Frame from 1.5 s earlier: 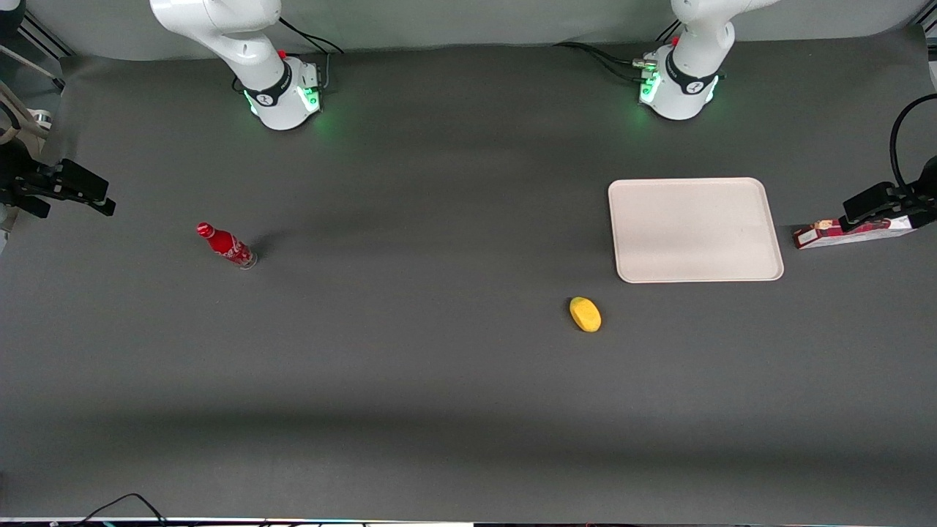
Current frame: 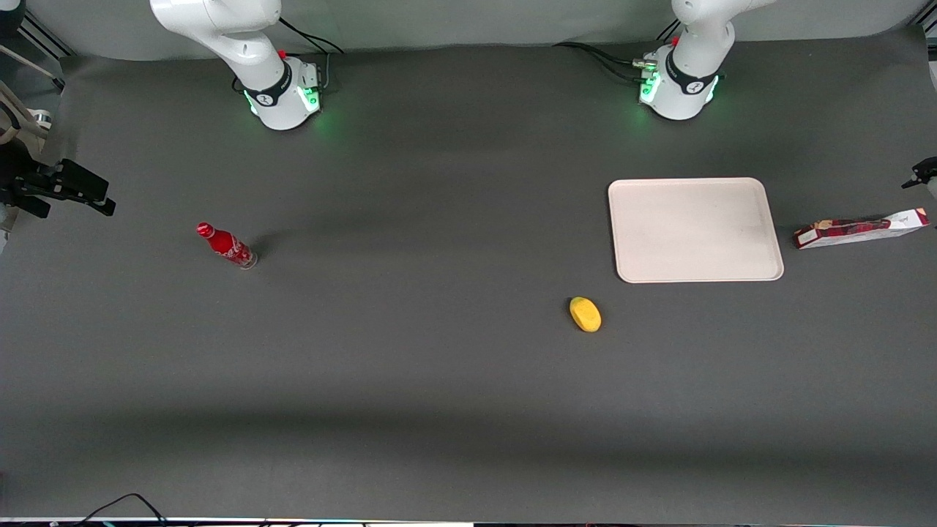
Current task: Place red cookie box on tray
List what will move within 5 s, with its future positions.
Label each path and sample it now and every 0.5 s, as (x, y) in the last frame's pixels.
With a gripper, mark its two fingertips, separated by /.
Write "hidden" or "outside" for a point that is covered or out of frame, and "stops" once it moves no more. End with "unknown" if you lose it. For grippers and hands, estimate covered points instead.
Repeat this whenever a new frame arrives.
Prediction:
red cookie box: (861, 230) (861, 230) (861, 230) (861, 230) (860, 233) (892, 216) (849, 208) (797, 209) (767, 217) (761, 219) (758, 221)
right gripper: (902, 187)/(914, 170) (889, 211)/(889, 189) (877, 235)/(865, 208) (869, 238)/(859, 219) (869, 237)/(862, 223) (908, 213)/(899, 200) (853, 209)/(845, 194) (797, 216)/(792, 205) (769, 222)/(765, 213) (783, 225)/(780, 214) (804, 229)/(802, 215)

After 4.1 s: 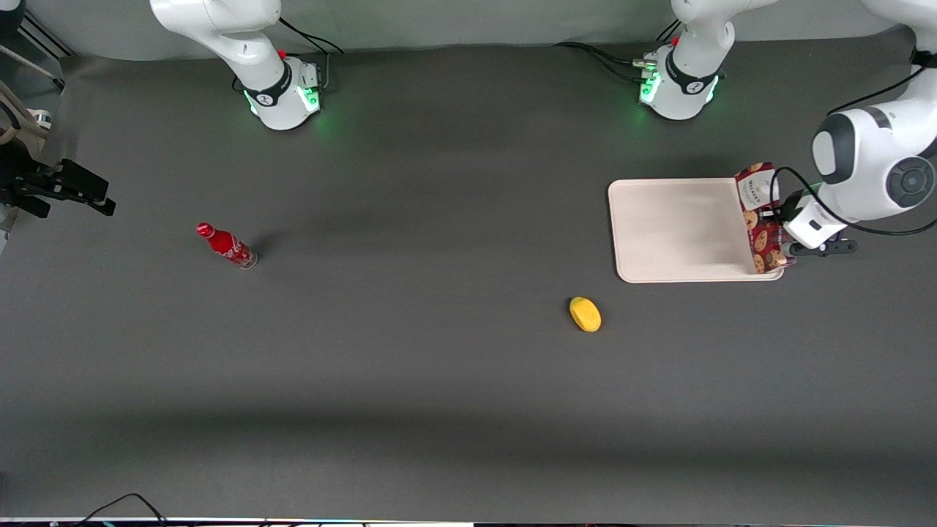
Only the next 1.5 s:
right gripper: (766, 222)/(761, 214) (787, 226)/(784, 214) (808, 229)/(806, 215) (829, 233)/(829, 215)

